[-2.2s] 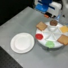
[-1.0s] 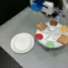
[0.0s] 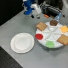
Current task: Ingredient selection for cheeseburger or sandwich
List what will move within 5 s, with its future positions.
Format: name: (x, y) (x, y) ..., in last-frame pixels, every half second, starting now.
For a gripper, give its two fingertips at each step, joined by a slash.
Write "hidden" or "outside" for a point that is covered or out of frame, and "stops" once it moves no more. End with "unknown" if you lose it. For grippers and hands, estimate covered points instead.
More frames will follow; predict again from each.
slice of bread: (42, 26) (42, 26) (42, 26) (42, 26) (42, 26) (42, 26) (42, 26) (42, 26) (42, 26) (41, 25) (38, 24)
gripper: (34, 18)/(38, 19) (36, 19)/(40, 18) (37, 21)/(41, 19) (37, 23)/(41, 21) (37, 25)/(42, 23) (39, 26)/(43, 23) (40, 26)/(43, 22) (40, 26)/(44, 23) (41, 25)/(42, 24) (41, 24)/(41, 23) (39, 22)/(39, 22)

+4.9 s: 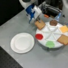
slice of bread: (40, 25) (30, 21) (24, 24) (22, 33) (19, 35) (20, 37) (21, 40) (21, 41) (21, 42) (21, 42) (21, 43)
gripper: (40, 23)/(40, 22) (31, 19)/(31, 19) (25, 22)/(25, 22) (22, 31)/(22, 30) (19, 33)/(19, 33) (20, 35)/(21, 35) (21, 38)/(21, 38) (21, 40)/(22, 40) (21, 40)/(22, 40) (20, 40)/(22, 40) (19, 39)/(23, 39)

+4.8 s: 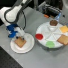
slice of bread: (20, 42) (22, 43) stops
gripper: (20, 40)/(23, 40) (18, 39)/(23, 39) (18, 35)/(22, 36) (18, 34)/(23, 36) (25, 30)/(30, 33) (37, 23)/(43, 27) (41, 24)/(48, 29) (43, 25)/(51, 30) (45, 26)/(52, 30) (48, 27)/(56, 31) (48, 28)/(56, 32)

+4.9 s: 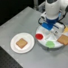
yellow cheese slice: (64, 29) (64, 29) (64, 29) (64, 29) (64, 29) (64, 29) (63, 27) hidden hidden hidden hidden
slice of bread: (64, 40) (64, 40) (64, 40) (64, 40) (64, 40) (64, 40) (65, 38) (66, 33) (64, 28) stops
green lettuce leaf: (50, 44) (50, 44) (50, 44) (50, 44) (50, 44) (50, 44) (53, 45) (59, 43) (65, 39) stops
red tomato slice: (39, 37) (39, 37) (39, 37) (39, 37) (39, 37) (39, 37) (40, 38) (44, 42) (52, 45) stops
gripper: (48, 28)/(56, 32) (48, 29)/(56, 34) (48, 30)/(56, 35) (48, 30)/(56, 35) (48, 31)/(56, 35) (48, 32)/(56, 36) (47, 32)/(56, 34) (47, 33)/(56, 33) (46, 34)/(54, 32) (46, 36)/(54, 32) (46, 35)/(54, 32)

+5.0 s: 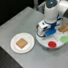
gripper: (46, 35)/(54, 32) (44, 33)/(53, 30) (43, 31)/(52, 29) (39, 26)/(49, 27) (36, 22)/(44, 27) (35, 20)/(41, 25) (36, 21)/(42, 24) (37, 22)/(42, 23) (38, 24)/(43, 24) (38, 25)/(43, 25) (39, 27)/(44, 26)

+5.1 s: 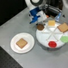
brown burger patty: (40, 27) (40, 27) (40, 27) (40, 27) (40, 27) (40, 27) (40, 27) (41, 27) (40, 27) (40, 27) (39, 26)
gripper: (39, 27)/(44, 26) (39, 26)/(44, 24) (39, 26)/(43, 24) (38, 27)/(42, 24) (38, 27)/(42, 24) (39, 27)/(42, 25) (38, 27)/(42, 25) (39, 27)/(42, 25) (39, 27)/(40, 26) (40, 26)/(40, 26) (38, 25)/(38, 25)

